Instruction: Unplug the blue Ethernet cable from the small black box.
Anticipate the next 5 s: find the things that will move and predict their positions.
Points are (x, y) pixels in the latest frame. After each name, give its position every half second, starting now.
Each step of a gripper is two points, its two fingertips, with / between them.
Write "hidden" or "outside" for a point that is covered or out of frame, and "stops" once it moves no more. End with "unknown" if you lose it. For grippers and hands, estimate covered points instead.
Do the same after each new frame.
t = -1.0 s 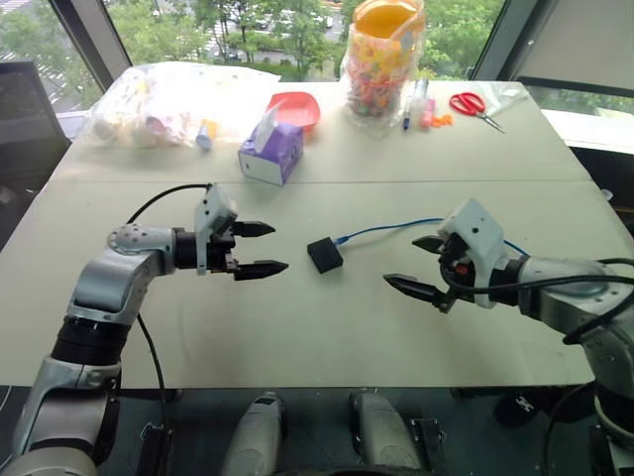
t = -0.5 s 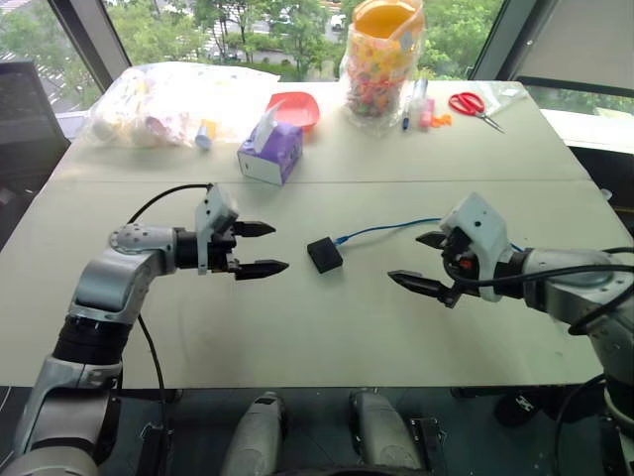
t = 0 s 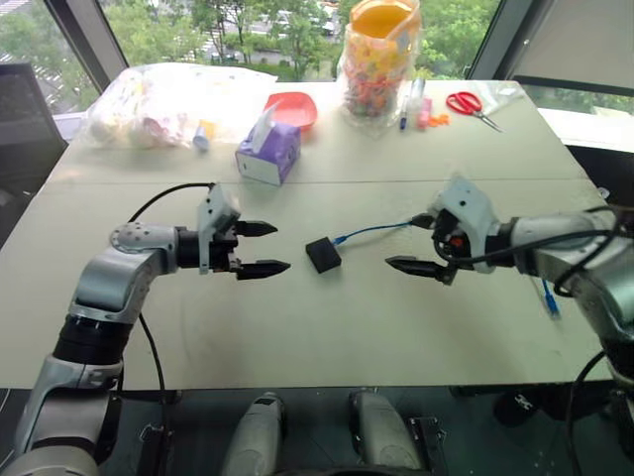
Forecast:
small black box: (324, 255) (319, 255) (317, 246) (316, 237) (315, 229) (313, 216) (309, 216) (305, 229) (303, 233) (304, 234) (302, 239)
blue Ethernet cable: (460, 228) (455, 225) (456, 228) (457, 231) (455, 229) (452, 228) (451, 231) (452, 240) (451, 242) stops
left gripper: (278, 230)/(291, 266) (282, 233)/(297, 271) (282, 226)/(298, 262) (281, 220)/(298, 254) (291, 207)/(305, 237) (310, 203)/(316, 226) (315, 210)/(316, 223) (310, 220)/(309, 236) (308, 224)/(307, 240) (308, 225)/(307, 241) (306, 230)/(305, 246)
right gripper: (407, 221)/(384, 261) (351, 217)/(341, 244) (342, 219)/(336, 237) (333, 221)/(331, 231) (330, 216)/(330, 223) (331, 200)/(331, 209) (337, 196)/(333, 214) (354, 201)/(337, 237) (331, 218)/(322, 236) (330, 220)/(320, 239) (328, 229)/(324, 237)

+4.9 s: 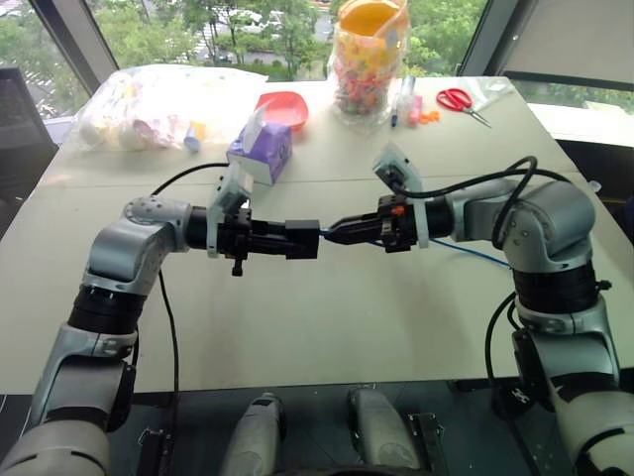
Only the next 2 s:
small black box: (302, 239) (303, 241) (303, 236) (315, 228) (313, 228)
blue Ethernet cable: (449, 246) (450, 247) (488, 228) (505, 235) (503, 234)
left gripper: (306, 230)/(305, 246) (307, 232)/(306, 248) (308, 228)/(307, 244) (316, 223)/(320, 235) (314, 223)/(320, 234)
right gripper: (328, 229)/(324, 237) (329, 231)/(325, 239) (375, 210)/(374, 215) (376, 214)/(374, 218) (409, 230)/(373, 248)

